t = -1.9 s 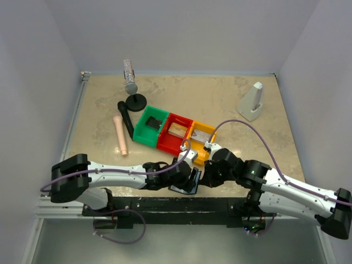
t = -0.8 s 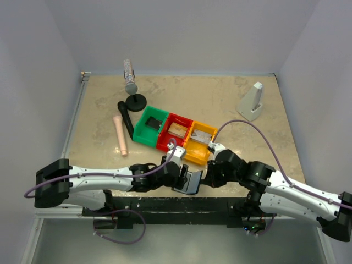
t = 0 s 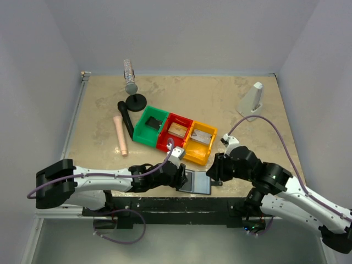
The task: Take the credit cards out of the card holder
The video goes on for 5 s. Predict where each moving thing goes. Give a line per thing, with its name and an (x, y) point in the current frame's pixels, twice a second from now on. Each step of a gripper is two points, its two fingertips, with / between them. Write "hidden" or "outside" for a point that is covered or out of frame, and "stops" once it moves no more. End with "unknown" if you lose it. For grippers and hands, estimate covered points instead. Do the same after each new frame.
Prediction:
robot's left gripper: (181, 176)/(188, 179) (181, 178)/(185, 180) (184, 181)/(185, 181) (183, 183)/(183, 183) (182, 183)/(182, 183) (181, 183)/(181, 183) (179, 182)/(180, 182) (177, 182)/(177, 183) (177, 182)/(178, 182) (177, 183)/(178, 183) (180, 183)/(181, 183)
robot's right gripper: (207, 173)/(212, 172) (190, 180)/(191, 180) (188, 183)/(193, 183) stops

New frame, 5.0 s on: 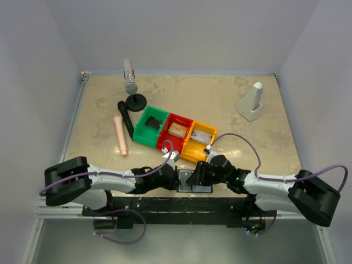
black credit card: (186, 181) (186, 180) (186, 180) (188, 181) (188, 182) (189, 182) (190, 182) (190, 183) (190, 183) (193, 183) (194, 184)
robot's right gripper: (186, 182)/(191, 182) (186, 180)/(190, 180) (187, 180)/(189, 180) (188, 183)/(189, 183) (190, 184)/(190, 184) (192, 185)/(193, 184) (194, 185)/(194, 185) (194, 185)/(195, 185) (195, 185)/(195, 185) (197, 185)/(197, 185) (198, 187)/(198, 187)

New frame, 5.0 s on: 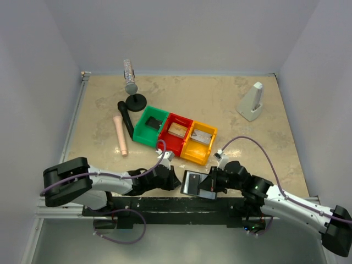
black credit card: (194, 184) (193, 185) (192, 185) (193, 184) (194, 184) (194, 183) (195, 184) (195, 184) (200, 179) (205, 174) (193, 176)
robot's left gripper: (181, 183)/(181, 183) (182, 183)/(183, 184) (186, 186)/(186, 186) (188, 186)/(188, 186) (189, 186)/(189, 186) (188, 185)/(188, 185) (188, 185)/(188, 185) (187, 185)/(187, 185) (185, 184)/(185, 184) (181, 172)/(186, 174) (170, 169)/(175, 177)
robot's right gripper: (198, 187)/(198, 187) (198, 187)/(198, 187) (197, 187)/(197, 187) (193, 185)/(197, 185) (191, 186)/(195, 186) (191, 185)/(194, 185) (194, 186)/(196, 186) (197, 187)/(197, 187) (203, 185)/(203, 185) (208, 176)/(208, 176) (193, 181)/(193, 181)

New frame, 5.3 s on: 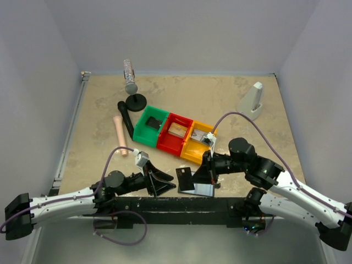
black credit card: (185, 179) (182, 179) (181, 179) (182, 179) (182, 179) (162, 151) (145, 126) (148, 123) (151, 123) (153, 122) (153, 122)
robot's left gripper: (173, 178)/(176, 185) (175, 177)/(175, 183) (175, 178)/(176, 181) (176, 178)/(176, 182) (176, 180)/(176, 180) (164, 158)/(164, 158) (138, 130)/(138, 130) (146, 128)/(146, 128) (150, 128)/(150, 128) (153, 125)/(153, 125) (154, 126)/(154, 126)
robot's right gripper: (190, 181)/(190, 181) (187, 181)/(187, 181) (186, 181)/(186, 181) (186, 182)/(186, 182) (186, 182)/(186, 182) (191, 188)/(197, 177) (197, 190)/(204, 180) (202, 192)/(208, 182) (202, 194)/(209, 184) stops

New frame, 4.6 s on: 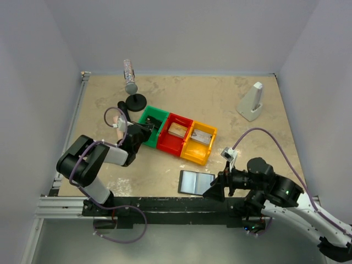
black folding card holder: (196, 184) (196, 184) (196, 184) (196, 184) (196, 184) (196, 184) (196, 184) (195, 183) (192, 182) (187, 182) (187, 182)
robot's left gripper: (153, 125)/(153, 125) (154, 126)/(154, 125) (155, 129)/(156, 127) (153, 125)/(156, 122) (144, 131)/(148, 129) (163, 166)/(167, 166) (166, 177)/(170, 178) (167, 176)/(171, 177) (168, 175)/(172, 176) (178, 174)/(184, 175) (188, 174)/(195, 177)
robot's right gripper: (203, 194)/(210, 185) (204, 195)/(211, 185) (204, 194)/(211, 185) (204, 194)/(211, 185) (206, 189)/(217, 183) (211, 183)/(227, 183) (210, 185)/(221, 185) (213, 186)/(217, 186) (214, 183)/(214, 183) (206, 180)/(206, 180) (205, 180)/(205, 180)

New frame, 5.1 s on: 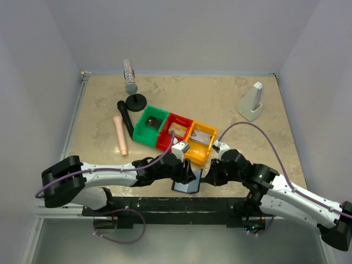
robot's left gripper: (189, 175)/(196, 177) (190, 177)/(197, 179) (191, 177)/(198, 180) (191, 176)/(197, 179) (185, 170)/(192, 173) (184, 173)/(191, 176) (185, 176)/(192, 179) (184, 175)/(191, 178) (179, 175)/(187, 177) (180, 176)/(188, 179) (188, 181)/(194, 184)
robot's right gripper: (205, 180)/(205, 180) (205, 180)/(205, 180) (205, 180)/(205, 180) (204, 178)/(204, 178) (204, 178)/(204, 178) (206, 179)/(206, 179) (208, 182)/(208, 182) (209, 182)/(209, 182) (211, 185)/(211, 185) stops

